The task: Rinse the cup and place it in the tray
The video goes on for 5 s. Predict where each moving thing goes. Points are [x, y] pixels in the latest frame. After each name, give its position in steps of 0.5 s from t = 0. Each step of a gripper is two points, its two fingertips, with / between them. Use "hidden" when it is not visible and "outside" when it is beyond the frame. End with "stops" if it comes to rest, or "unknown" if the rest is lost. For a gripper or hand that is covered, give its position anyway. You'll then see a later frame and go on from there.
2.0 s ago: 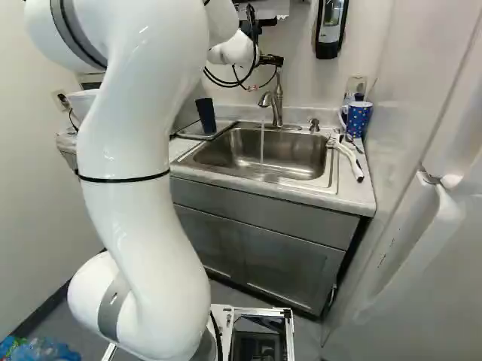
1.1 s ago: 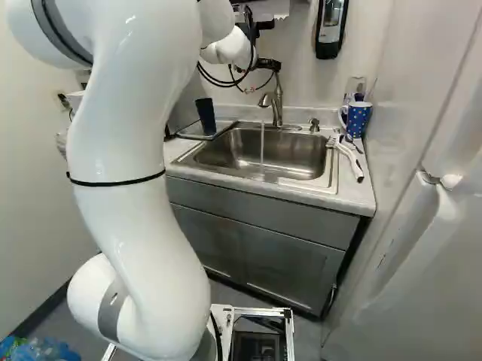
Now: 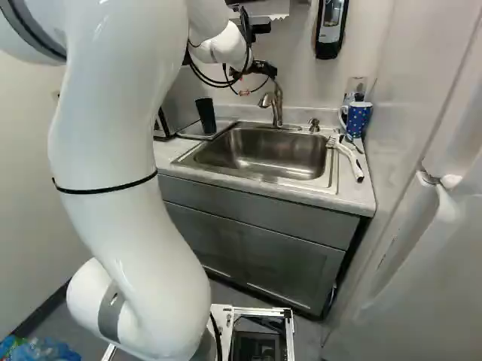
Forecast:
black robot gripper: [240, 73]/[272, 77] [236, 73]/[267, 77] [227, 76]/[259, 79] [220, 83]/[253, 86] [216, 92]/[250, 96] [212, 100]/[247, 106] [213, 110]/[249, 115] [219, 118]/[255, 121] [229, 120]/[266, 123] stops

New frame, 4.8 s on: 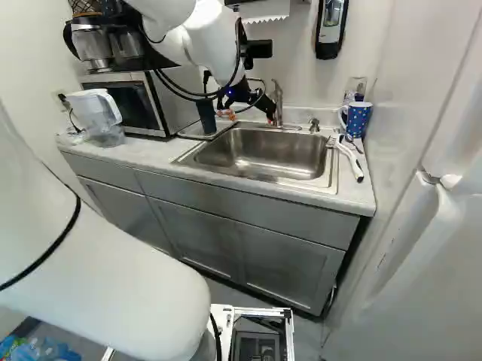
metal faucet lever: [277, 86] [277, 86] [275, 84] [274, 83] [272, 81] stops
black robot gripper: [233, 120]/[270, 123] [233, 120]/[270, 123] [233, 120]/[270, 123] [233, 120]/[270, 123] [233, 120]/[270, 123] [233, 120]/[270, 123] [233, 120]/[270, 123] [233, 120]/[270, 123] [232, 120]/[269, 124] [230, 124]/[267, 128] [226, 130]/[263, 134]

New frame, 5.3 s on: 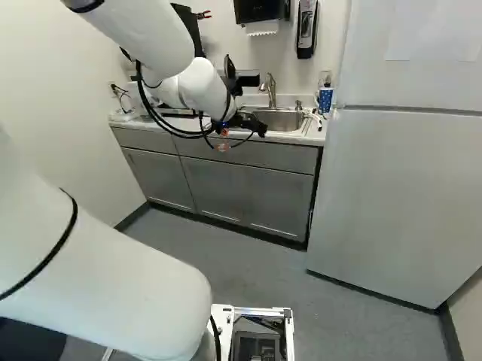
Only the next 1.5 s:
black robot gripper: [224, 135]/[261, 138] [219, 144]/[255, 147] [213, 154]/[248, 158] [209, 162]/[243, 166]

